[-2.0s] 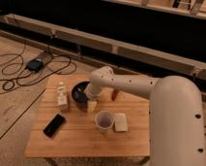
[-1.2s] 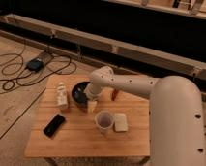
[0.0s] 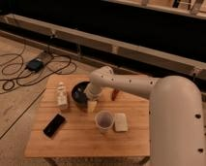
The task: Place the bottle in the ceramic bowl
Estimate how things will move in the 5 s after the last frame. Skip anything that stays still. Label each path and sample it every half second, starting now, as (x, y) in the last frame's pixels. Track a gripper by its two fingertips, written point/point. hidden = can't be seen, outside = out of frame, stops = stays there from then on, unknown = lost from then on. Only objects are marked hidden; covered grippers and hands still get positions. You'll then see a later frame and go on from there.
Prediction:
robot's right gripper: (88, 113)/(83, 95) (88, 113)/(83, 95) (88, 113)/(83, 95) (87, 113)/(80, 96) (77, 113)/(69, 97) (67, 110)/(55, 95) (63, 107)/(47, 97) (65, 107)/(46, 100) (66, 106)/(46, 102) (67, 104)/(47, 102) (68, 102)/(48, 101)

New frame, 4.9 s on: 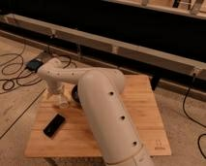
small white plastic bottle: (63, 96) (62, 96) (59, 94) stops

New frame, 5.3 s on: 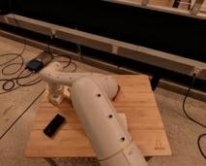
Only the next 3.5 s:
small white plastic bottle: (59, 94) (58, 92) (57, 89) (64, 88) (70, 87) (76, 86) (80, 86) (80, 87)
robot's right gripper: (67, 101)/(48, 101) (64, 100)/(47, 100) (56, 98)/(52, 98) (54, 96)/(53, 96) (59, 96)/(58, 96) (72, 95)/(71, 94) (79, 94)/(70, 93) (86, 96)/(66, 93)

